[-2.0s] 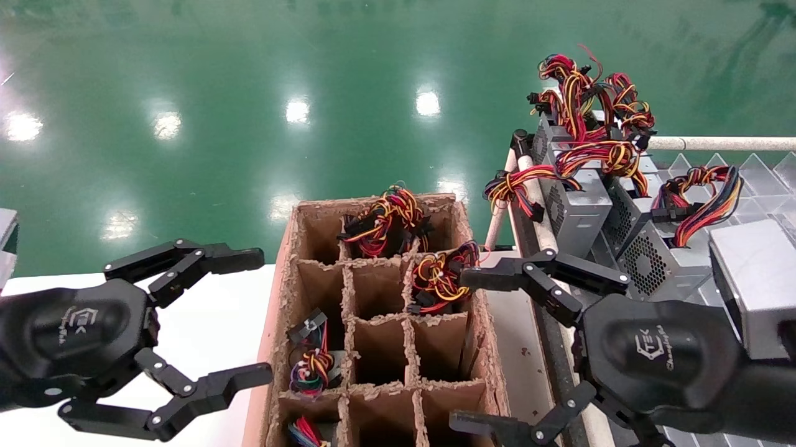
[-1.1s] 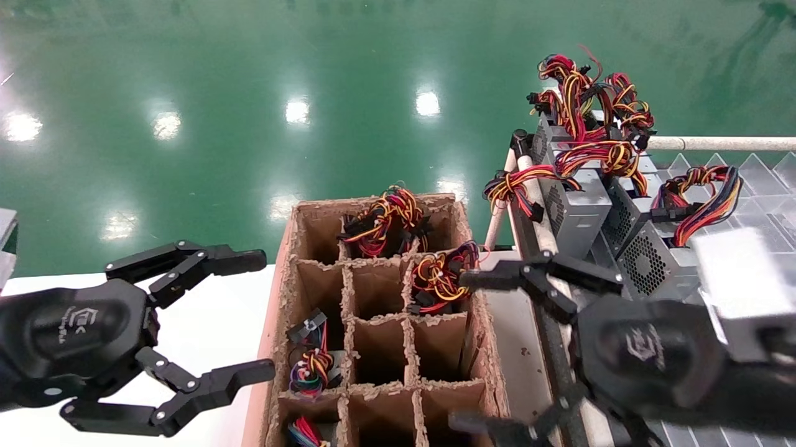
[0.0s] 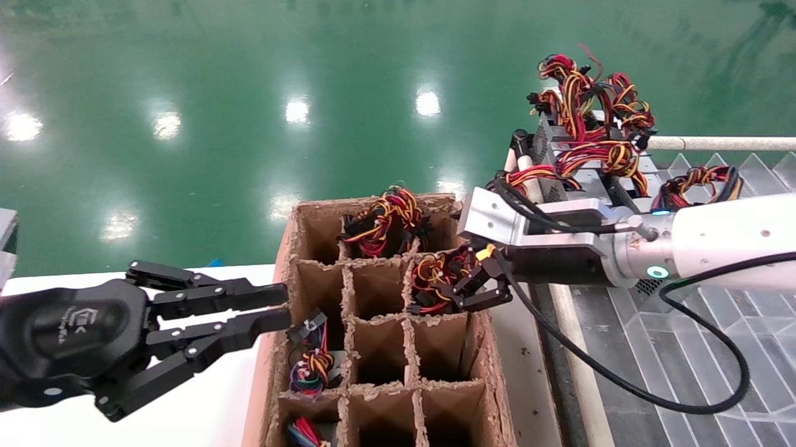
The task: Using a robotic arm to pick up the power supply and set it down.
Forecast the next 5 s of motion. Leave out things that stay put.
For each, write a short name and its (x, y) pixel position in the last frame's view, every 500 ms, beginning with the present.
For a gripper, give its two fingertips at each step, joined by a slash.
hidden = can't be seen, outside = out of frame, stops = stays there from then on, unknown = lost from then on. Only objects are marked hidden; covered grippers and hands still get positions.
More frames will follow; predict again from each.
grey power supply with coloured cables: (443, 284) (443, 284) (439, 292) (438, 292) (435, 274) (446, 242) (483, 170) (570, 168) (622, 217) (613, 233) (600, 243)
robot's right gripper: (442, 288)/(455, 233) (445, 292)/(456, 246) (437, 300)/(442, 275) (438, 286)/(440, 275) (436, 258)/(439, 248) (448, 178)/(452, 165) (519, 40)/(528, 24) (640, 24)/(650, 7) (684, 103)/(694, 91) (651, 140)/(659, 130) (607, 183)/(614, 174)

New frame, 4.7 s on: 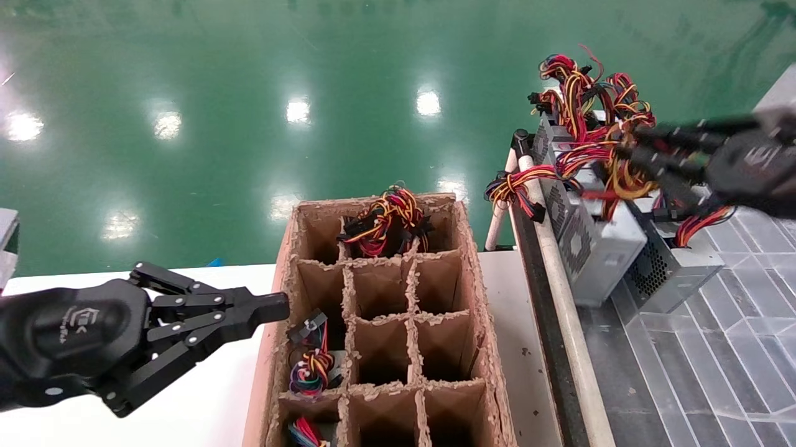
grey power supply with coloured cables: (603, 236) (598, 248) (601, 255) (605, 260) (609, 264) stops
robot's left gripper: (287, 302)/(286, 297) (287, 302)/(286, 297) (287, 302)/(286, 297) (287, 302)/(286, 297) (287, 302)/(286, 297) (287, 302)/(286, 297) (287, 307)/(286, 293) (285, 326)/(280, 277) (274, 352)/(268, 260) (267, 365)/(260, 253) (266, 366)/(259, 253)
robot's right gripper: (629, 160)/(637, 150) (602, 184)/(609, 174) (598, 169)/(611, 153) (585, 170)/(614, 134) (562, 190)/(599, 138) (526, 243)/(555, 182) (498, 297)/(519, 225) (480, 362)/(492, 269) (476, 427)/(478, 308) stops

